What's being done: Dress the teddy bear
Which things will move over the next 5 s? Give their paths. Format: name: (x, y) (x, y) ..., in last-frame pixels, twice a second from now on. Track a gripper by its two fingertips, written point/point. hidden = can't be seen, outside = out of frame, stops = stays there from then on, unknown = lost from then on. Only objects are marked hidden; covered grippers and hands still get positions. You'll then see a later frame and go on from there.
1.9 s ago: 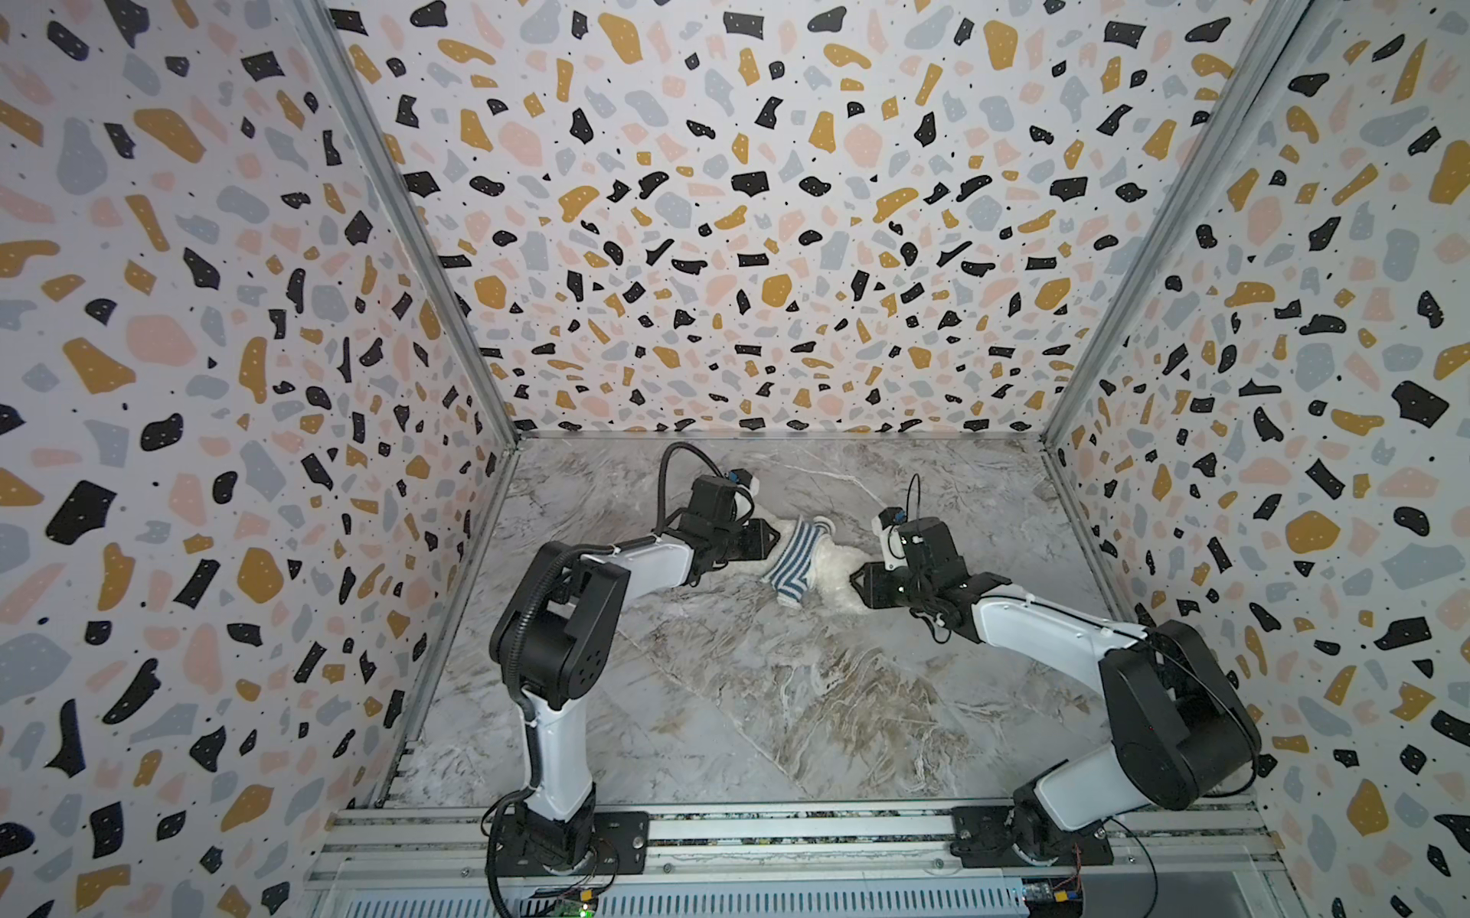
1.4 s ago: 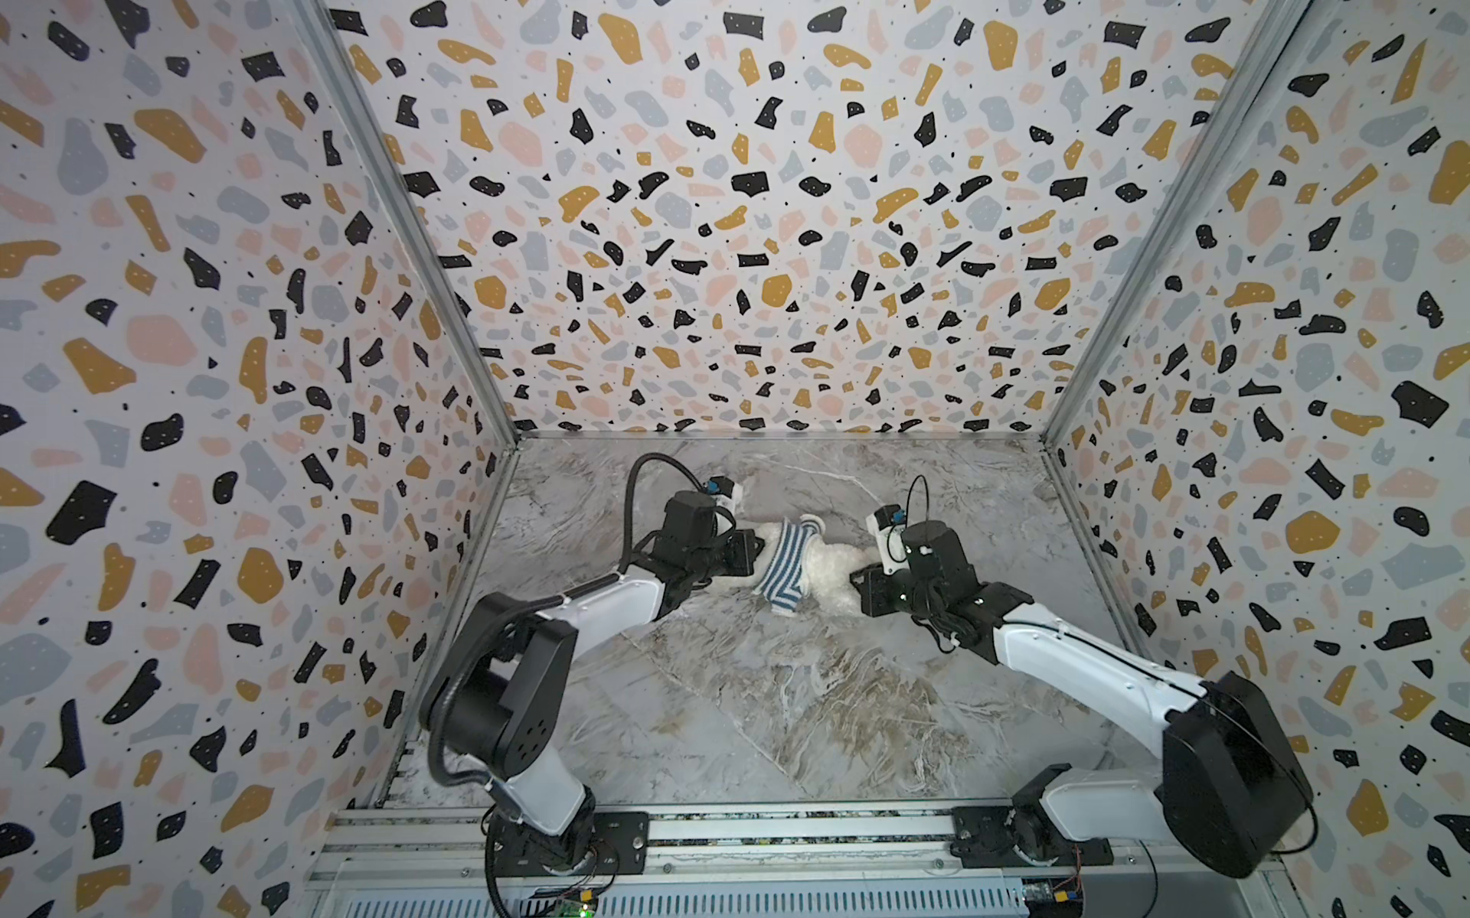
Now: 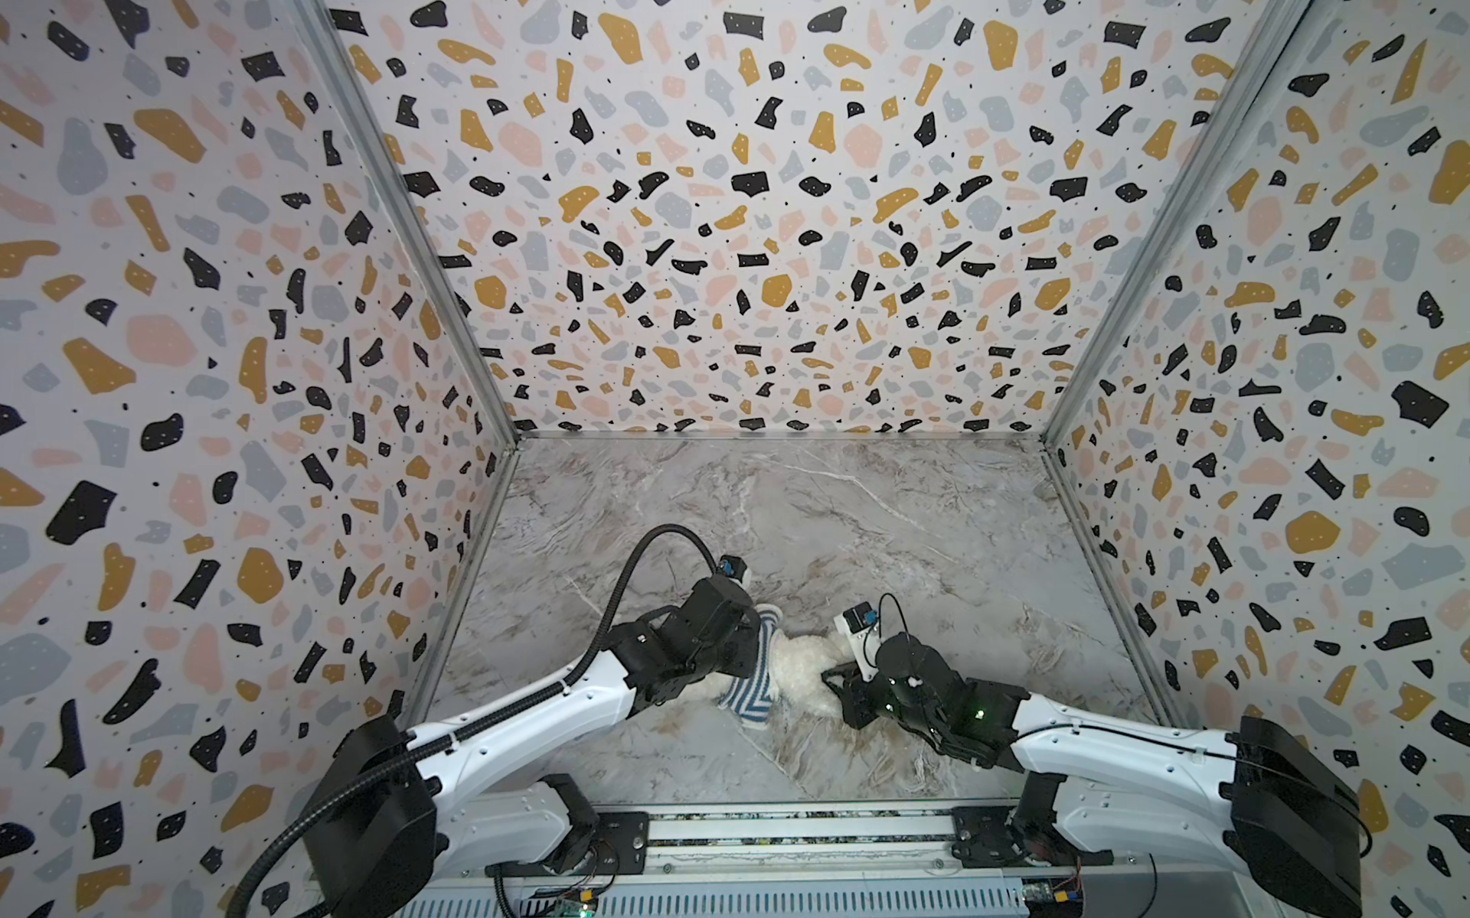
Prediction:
robot's left gripper: (742, 634)/(756, 638) (740, 637)/(743, 638) (729, 627)/(729, 627) (720, 627)/(720, 627) (715, 624)/(715, 624) (724, 638)/(729, 638) (725, 660)/(743, 661) (736, 676)/(745, 676) (734, 671)/(734, 671) (718, 672)/(718, 672) (720, 671)/(720, 671)
robot's right gripper: (820, 673)/(822, 672) (817, 671)/(818, 670) (830, 663)/(832, 662) (847, 658)/(849, 657) stops

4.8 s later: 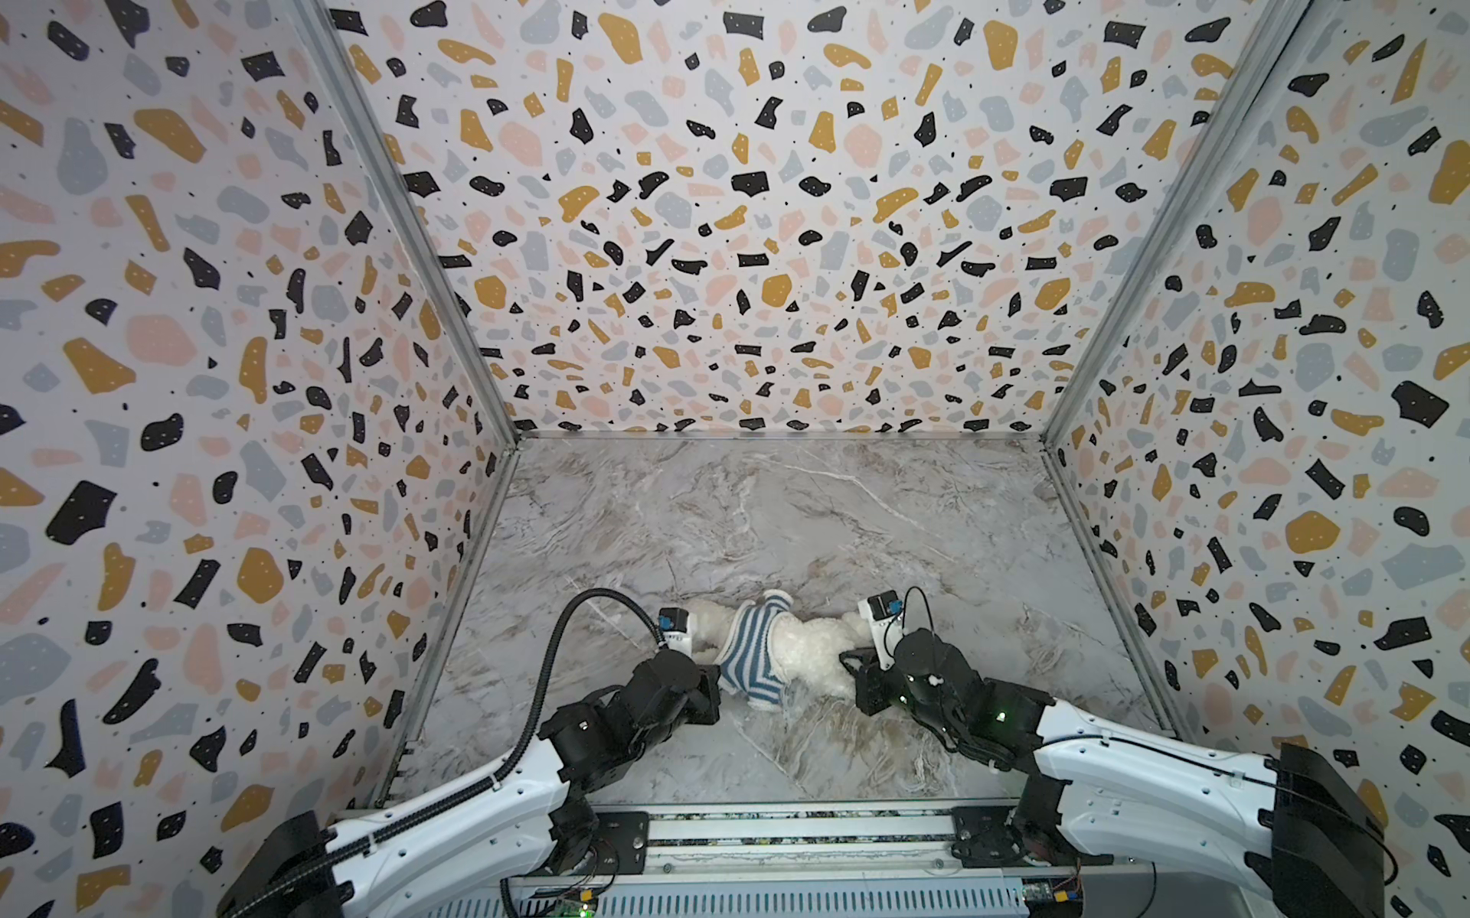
blue and white striped sweater: (751, 649) (755, 651) (760, 653) (764, 655) (767, 656) (764, 657) (760, 659) (764, 652) (773, 637) stops
robot's left gripper: (716, 670)/(716, 670) (723, 673)/(730, 673) (716, 643)/(740, 645) (736, 637)/(748, 638) (742, 631)/(742, 631) (726, 623)/(726, 623) (720, 631)/(720, 631) (715, 624)/(731, 626) (754, 634)/(776, 646) (770, 661)/(795, 685) (811, 664)/(848, 712)
robot's right gripper: (840, 652)/(843, 651) (836, 651)/(838, 650) (838, 650)/(841, 649) (845, 661)/(847, 659) (848, 664)/(850, 663) (851, 665)/(853, 664) (852, 666)/(854, 664) (846, 660)/(848, 659) (852, 639)/(854, 638) (855, 633)/(876, 626) (896, 618)/(926, 620)

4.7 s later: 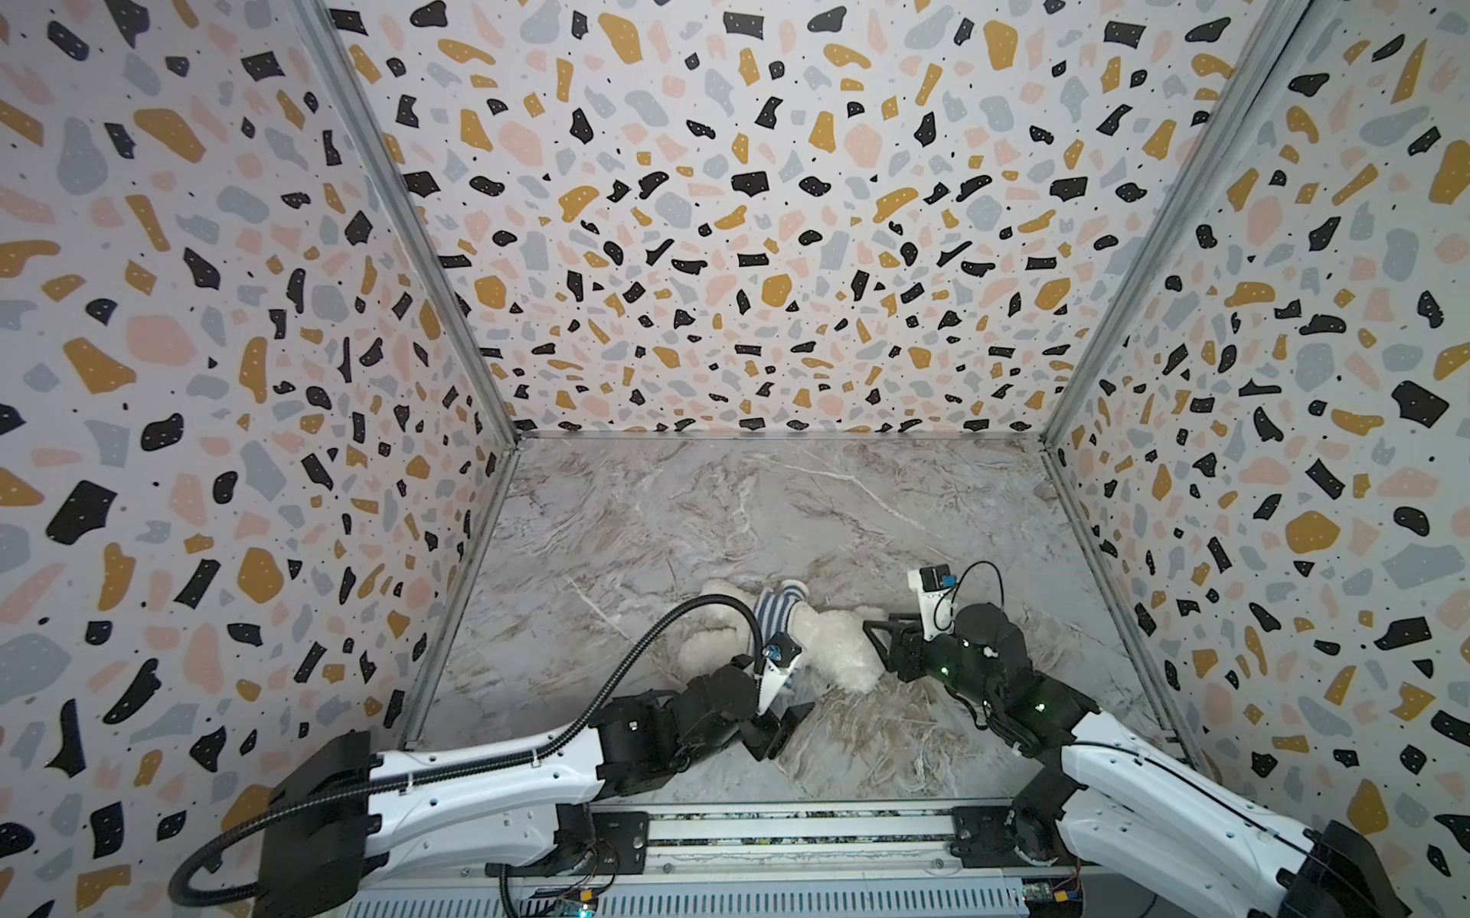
white teddy bear: (786, 640) (783, 638) (783, 638) (788, 634) (794, 631) (799, 627) (803, 618) (800, 617) (782, 630) (764, 643) (756, 649)
blue and white striped sweater: (776, 631) (774, 633) (774, 633) (778, 633) (781, 632) (785, 631) (790, 635) (788, 640) (773, 646) (758, 651) (751, 655)
robot's left gripper: (779, 669)/(811, 705) (826, 664)/(860, 707) (847, 667)/(873, 703) (853, 664)/(863, 677) (856, 660)/(857, 660) (830, 616)/(830, 616) (825, 578)/(825, 578) (775, 563)/(775, 563) (719, 574)/(719, 574) (704, 589)/(704, 589) (703, 597)/(703, 597)
robot's right gripper: (866, 623)/(888, 618) (908, 618)/(941, 624) (914, 628)/(949, 637) (914, 628)/(950, 636) (914, 630)/(947, 637) (905, 621)/(932, 607) (885, 634)/(905, 599) (879, 630)/(902, 597) (838, 640)/(864, 616) (810, 664)/(841, 642) (781, 684)/(809, 657)

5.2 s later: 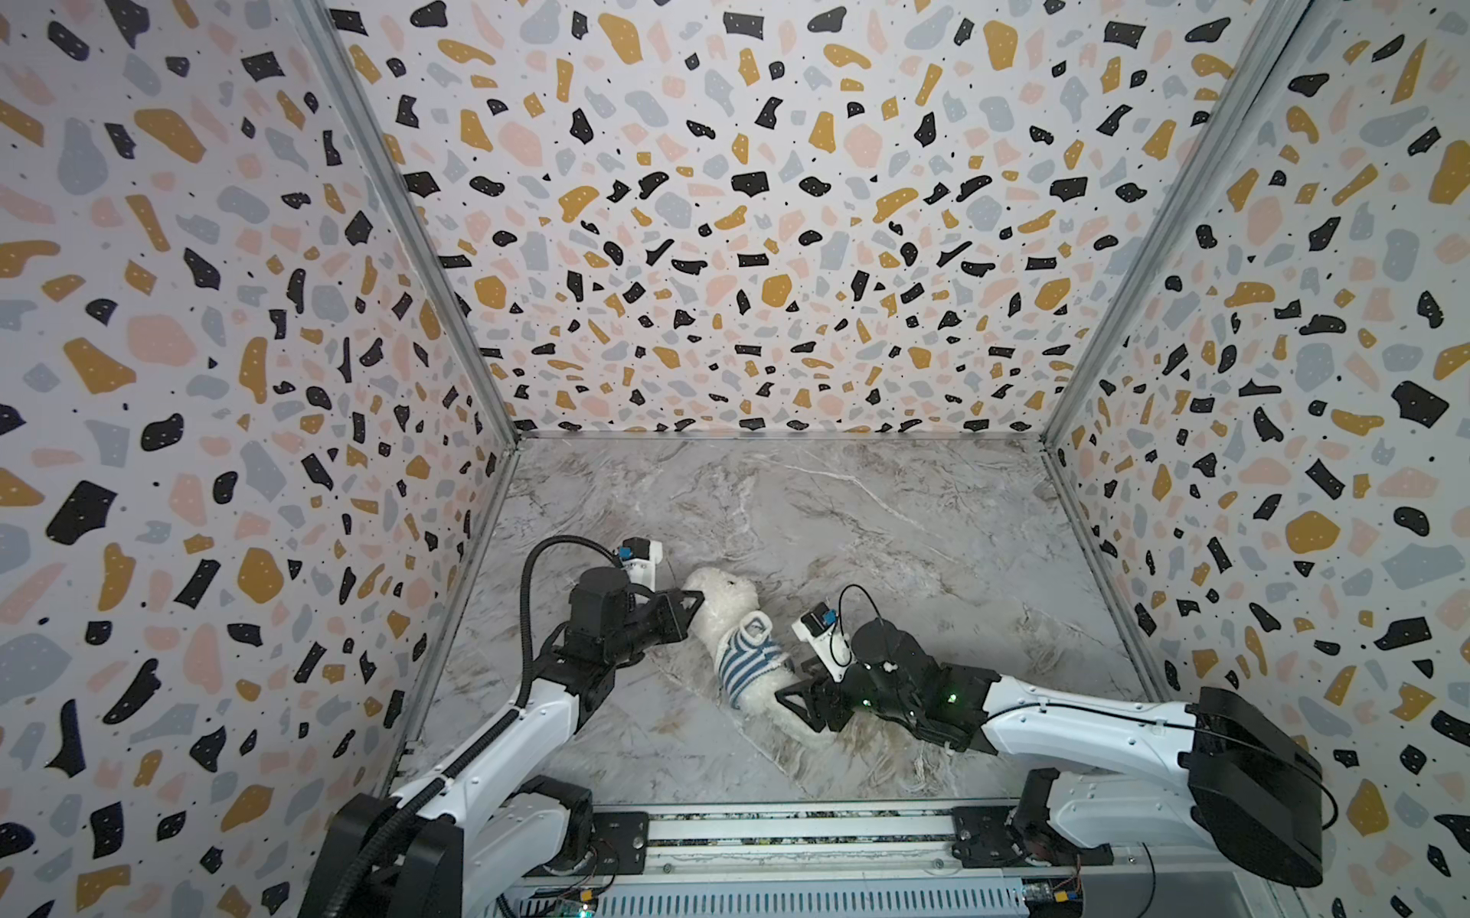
white teddy bear: (756, 649) (760, 647) (780, 622) (781, 642) (774, 650) (774, 654) (774, 659) stops
blue and white striped sweater: (751, 656) (760, 652) (787, 629) (789, 649) (776, 660) (776, 666) stops
robot's left gripper: (702, 598)/(702, 598) (702, 597)/(702, 597) (717, 582)/(718, 582) (716, 627)/(723, 626) (705, 632)/(721, 632) (701, 648)/(717, 647) (700, 647)/(713, 647) (742, 682)/(744, 682) stops
robot's right gripper: (774, 690)/(798, 667) (795, 664)/(797, 663) (834, 624)/(836, 623) (818, 671)/(819, 669) (792, 683)/(808, 666) (771, 641)/(792, 628) (774, 660)/(792, 650) (774, 665)/(790, 656) stops

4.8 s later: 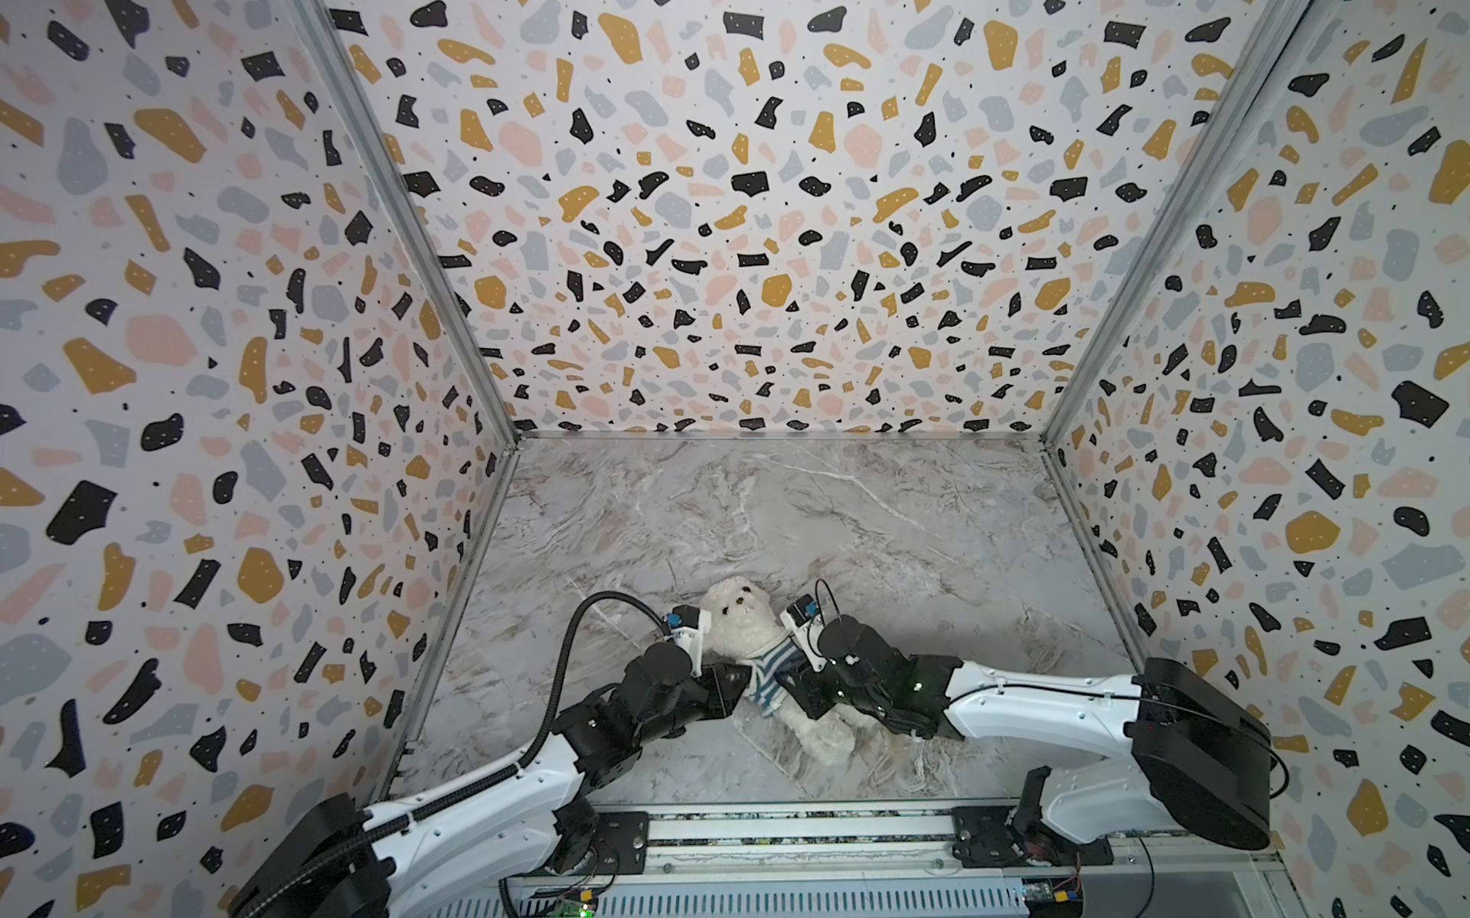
robot's left gripper: (745, 674)/(752, 673) (742, 686)/(754, 685) (752, 687)/(759, 687) (760, 683)/(760, 683) (760, 684)/(760, 684) (766, 682)/(766, 682) (762, 696)/(762, 696) (755, 686)/(765, 688) (753, 691)/(762, 693) (758, 695)/(770, 698) (764, 701)/(772, 703)
robot's right gripper: (773, 674)/(788, 664) (772, 675)/(787, 665) (772, 675)/(787, 666) (772, 687)/(795, 670) (778, 684)/(785, 679) (814, 668)/(815, 668) (812, 673)/(812, 673) (808, 676)/(809, 676) (799, 678)/(799, 678) stops

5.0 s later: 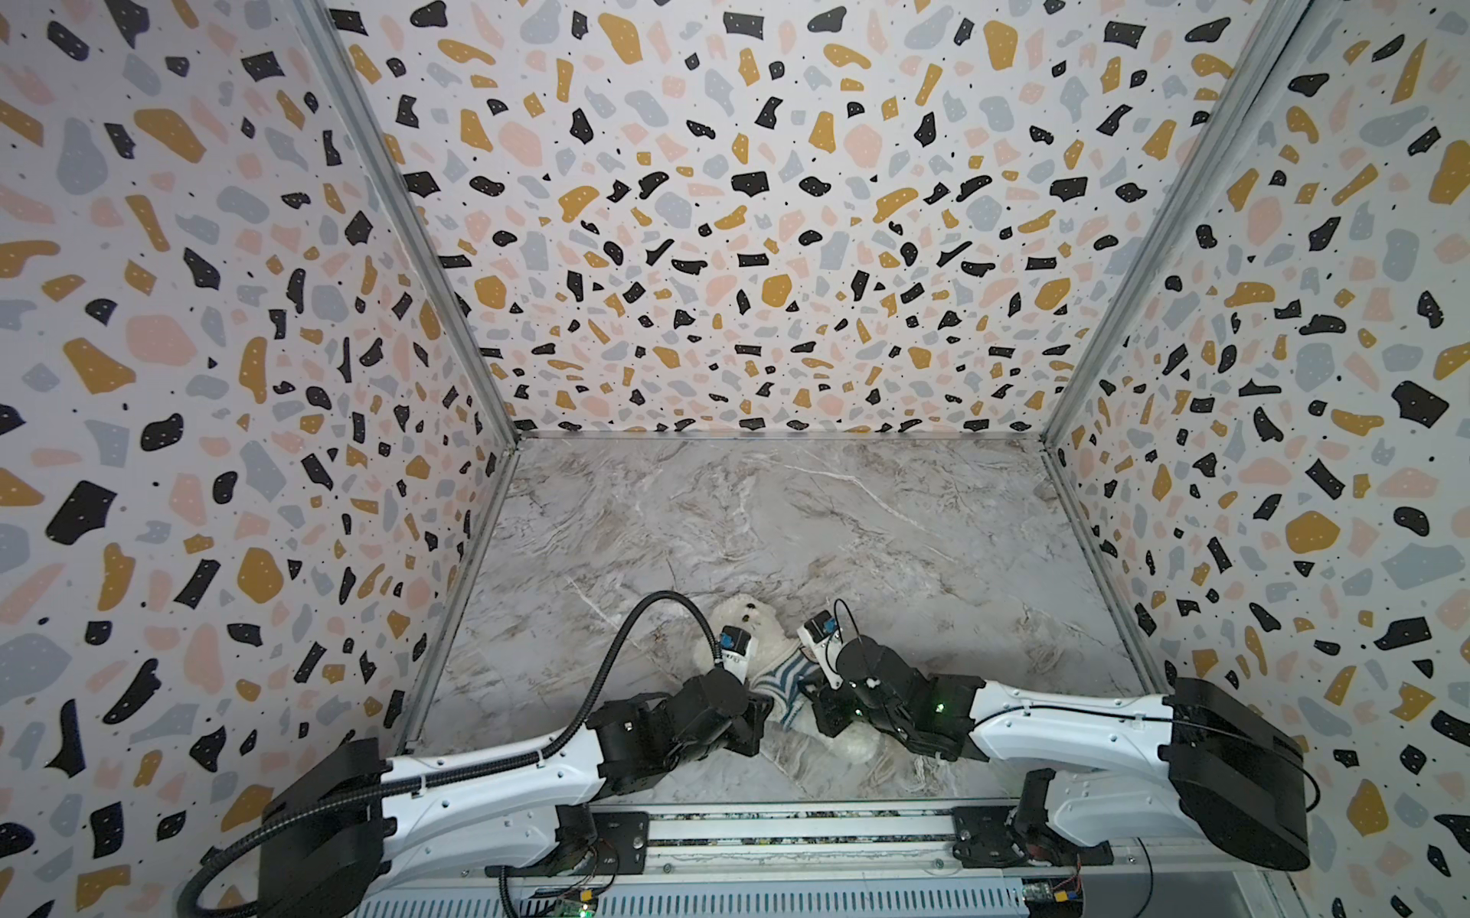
robot's right gripper: (797, 680)/(798, 680) (796, 681)/(797, 680) (796, 680)/(796, 680) (796, 680)/(797, 680) (819, 668)/(820, 667) (824, 669)/(825, 669) (814, 676)/(832, 665) (769, 682)/(787, 667) (780, 664)/(780, 664) (814, 651)/(815, 651) (803, 659)/(803, 659)

